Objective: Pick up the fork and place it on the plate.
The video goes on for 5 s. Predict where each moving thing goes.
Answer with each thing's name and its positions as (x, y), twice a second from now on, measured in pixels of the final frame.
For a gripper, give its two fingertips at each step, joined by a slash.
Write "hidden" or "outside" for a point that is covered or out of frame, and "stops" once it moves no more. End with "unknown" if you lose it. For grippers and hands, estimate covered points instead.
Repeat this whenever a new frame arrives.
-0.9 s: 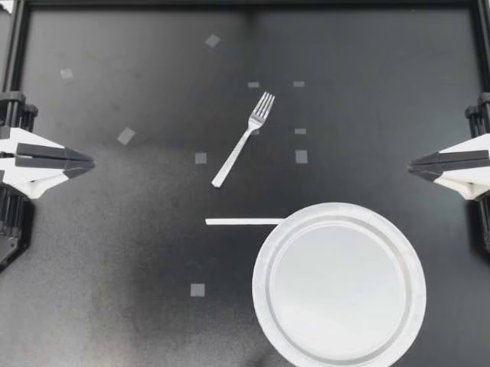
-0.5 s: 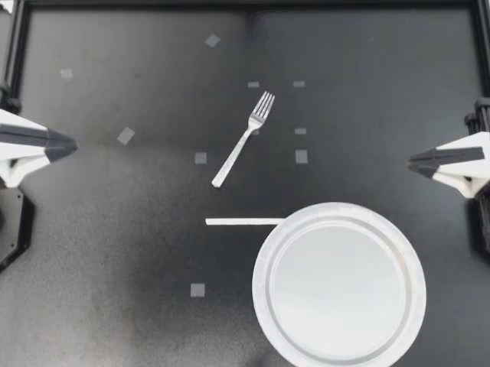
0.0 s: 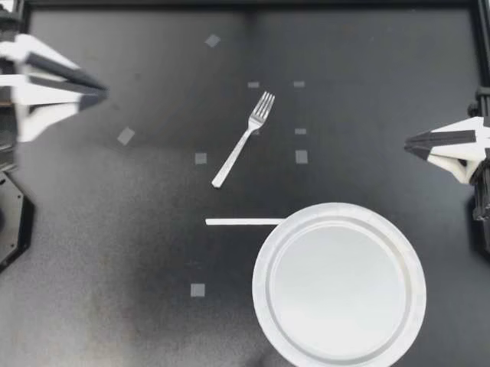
silver fork: (245, 138) (245, 138) (245, 138) (245, 138) (245, 138) (245, 138) (246, 136) (254, 128) (261, 120) (339, 99) (360, 94)
robot's left gripper: (101, 79)/(102, 105) (183, 87)/(205, 131) (232, 108)/(258, 141) (223, 125)/(249, 155) (231, 129)/(257, 159) (236, 130)/(262, 160) (240, 132)/(262, 157) (243, 133)/(257, 150) (254, 131)/(257, 136) (364, 115)/(365, 123) (353, 84)/(355, 94)
robot's right gripper: (414, 144)/(414, 140) (411, 159)/(412, 141) (420, 164)/(420, 145) (422, 165)/(422, 146) (421, 166)/(421, 148) (421, 168)/(421, 149) (421, 169)/(421, 151) (421, 169)/(421, 151) (421, 169)/(421, 151) (410, 165)/(410, 108) (376, 157)/(376, 96)

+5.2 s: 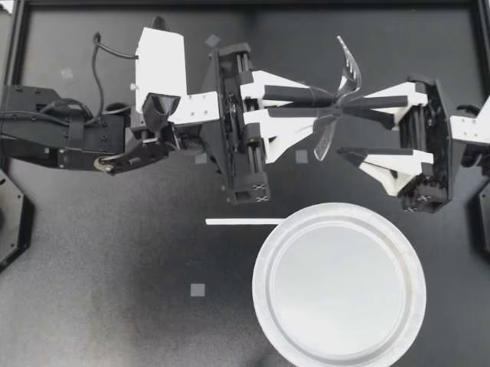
silver fork: (341, 99) (340, 109) (339, 110) (339, 111) (331, 111) (381, 70) (399, 107) (377, 184) (372, 208) (369, 218) (367, 223)
robot's left gripper: (334, 99)/(336, 108) (334, 109)/(336, 119) (336, 113)/(338, 123) (335, 115)/(336, 125) (331, 86)/(341, 169) (273, 96)/(278, 176) (242, 120)/(247, 189) (231, 127)/(235, 194) (219, 130)/(223, 197) stops
robot's right gripper: (346, 156)/(346, 98) (343, 180)/(330, 124) (328, 177)/(319, 129) (326, 163)/(324, 153) (323, 165)/(321, 154) (385, 126)/(386, 115) (439, 154)/(441, 143) (446, 204)/(447, 194) (438, 219)/(438, 211) (430, 226)/(430, 218) (428, 234)/(429, 226)

